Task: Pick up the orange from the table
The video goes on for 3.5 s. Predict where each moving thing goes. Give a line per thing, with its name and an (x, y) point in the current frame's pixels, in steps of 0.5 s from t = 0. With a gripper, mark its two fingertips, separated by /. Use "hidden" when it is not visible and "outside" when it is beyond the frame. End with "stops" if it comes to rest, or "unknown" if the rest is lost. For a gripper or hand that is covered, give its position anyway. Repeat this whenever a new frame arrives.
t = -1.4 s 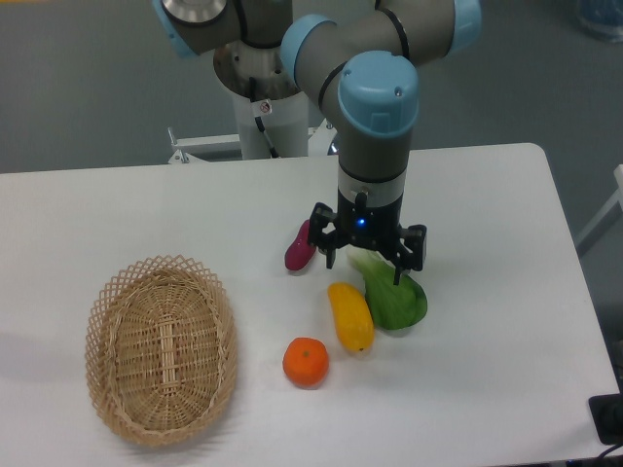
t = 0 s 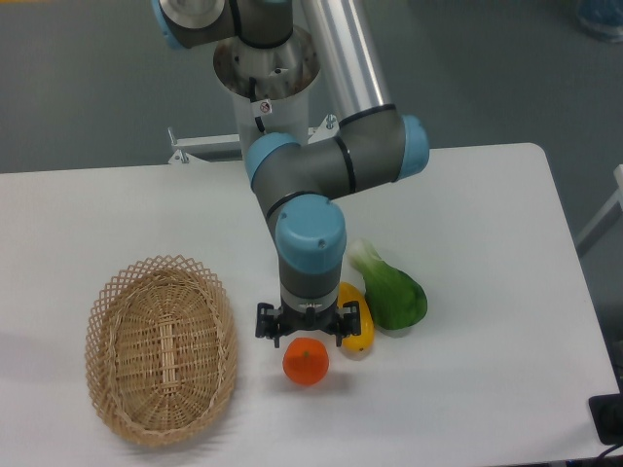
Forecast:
gripper: (334, 342)/(278, 344) (333, 348)/(279, 350) (337, 355)/(284, 359) (333, 357)/(280, 361) (333, 357)/(280, 361) (331, 360)/(285, 364) (330, 360)/(289, 363) (337, 360)/(297, 364)

